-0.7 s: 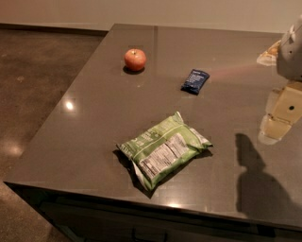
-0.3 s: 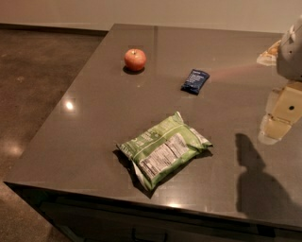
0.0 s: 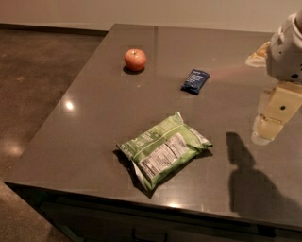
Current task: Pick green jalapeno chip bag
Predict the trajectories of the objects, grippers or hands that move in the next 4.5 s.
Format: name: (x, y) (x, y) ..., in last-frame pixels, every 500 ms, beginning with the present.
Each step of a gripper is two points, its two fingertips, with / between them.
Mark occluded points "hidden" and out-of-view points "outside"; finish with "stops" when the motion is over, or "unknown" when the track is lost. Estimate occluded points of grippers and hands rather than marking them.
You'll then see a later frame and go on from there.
green jalapeno chip bag: (163, 149) (163, 149) (163, 149) (163, 149) (163, 148) (163, 146) (163, 143) (162, 131) (161, 118) (160, 110)
robot gripper: (247, 63)/(259, 142) (219, 75)/(236, 153) (193, 86)/(214, 162) (170, 98)/(193, 171) (161, 108)/(181, 169) (159, 118)/(173, 160) (157, 129)/(165, 151) (157, 115)/(164, 134) (157, 102)/(163, 117) (158, 93)/(162, 105)

